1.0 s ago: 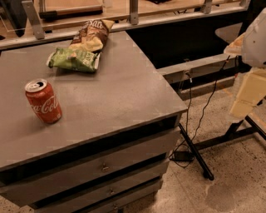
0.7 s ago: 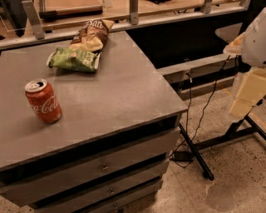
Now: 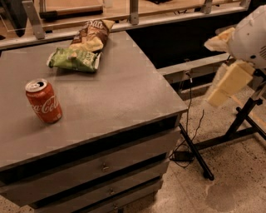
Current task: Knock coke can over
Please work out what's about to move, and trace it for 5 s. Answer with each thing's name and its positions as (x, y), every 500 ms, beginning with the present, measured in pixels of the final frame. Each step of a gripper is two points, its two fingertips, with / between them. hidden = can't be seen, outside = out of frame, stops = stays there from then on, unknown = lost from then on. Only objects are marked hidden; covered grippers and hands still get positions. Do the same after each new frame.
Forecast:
red Coca-Cola can: (44, 101) (44, 101) (44, 101) (44, 101) (44, 101) (44, 101) (44, 101) (44, 101) (44, 101) (47, 99) (51, 89)
robot gripper with yellow fingers: (207, 104)/(206, 45) (171, 101)/(174, 44) (135, 99)/(142, 42) (111, 109)/(119, 56) (87, 119)/(96, 69) (64, 121)/(75, 71) (42, 123)/(54, 72) (32, 125)/(44, 76) (28, 126)/(40, 82) (33, 118)/(41, 87) (39, 103)/(43, 81)

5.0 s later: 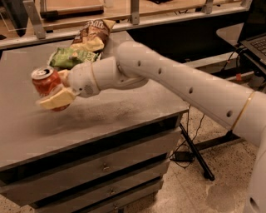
red Coca-Cola can: (51, 89) (66, 72) (79, 67) (84, 71) (87, 77) (84, 83) (80, 89) (80, 91) (80, 92) (76, 97) (73, 102)
robot gripper with yellow fingers: (39, 103)/(43, 81) (60, 89)/(59, 68) (77, 84)/(76, 65) (86, 87)/(85, 67) (91, 94)/(89, 73) (89, 99)/(86, 79) (86, 105)/(84, 84) (86, 107)/(83, 87) (86, 108)/(83, 87) (88, 114)/(83, 83) (90, 119)/(84, 78)

